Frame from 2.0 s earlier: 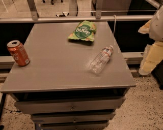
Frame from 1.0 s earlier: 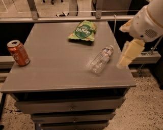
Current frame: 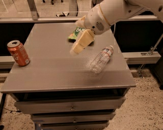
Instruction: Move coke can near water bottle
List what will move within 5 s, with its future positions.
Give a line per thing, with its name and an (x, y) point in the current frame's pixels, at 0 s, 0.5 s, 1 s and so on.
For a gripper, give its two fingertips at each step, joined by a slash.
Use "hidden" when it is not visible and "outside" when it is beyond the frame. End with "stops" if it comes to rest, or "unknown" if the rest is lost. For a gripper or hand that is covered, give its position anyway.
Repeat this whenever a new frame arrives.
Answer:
red coke can: (19, 53) (19, 53) (19, 53) (19, 53) (19, 53) (18, 54) (17, 55) (23, 52) (35, 47) (47, 43) (56, 40)
robot gripper with yellow fingers: (72, 53)/(76, 23) (64, 54)/(68, 23) (44, 58)/(48, 25) (31, 60)/(36, 30) (18, 63)/(25, 34) (9, 63)/(16, 39) (7, 58)/(12, 43) (13, 54)/(19, 40) (24, 48)/(31, 36) (37, 43)/(43, 31) (46, 41)/(52, 28)

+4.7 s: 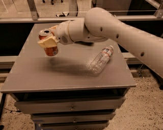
red coke can: (49, 42) (59, 39) (74, 36) (90, 34) (96, 32) (99, 32) (105, 32) (105, 34) (104, 36) (104, 37) (105, 38)
robot gripper with yellow fingers: (38, 43)/(45, 30) (50, 40)/(56, 27) (65, 37)/(71, 24) (82, 34)/(87, 22) (89, 32)/(94, 21) (92, 31)/(97, 21) (97, 30)/(103, 20) (98, 32)/(103, 22) (97, 34)/(102, 25) (97, 35)/(103, 26) (96, 37)/(103, 27)

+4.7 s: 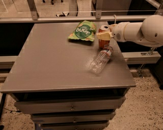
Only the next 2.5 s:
robot gripper with yellow fingers: (97, 35)/(103, 26) (96, 38)/(104, 27) (94, 41)/(105, 28) (94, 42)/(106, 28) (101, 39)/(118, 22) (108, 36)/(128, 17)

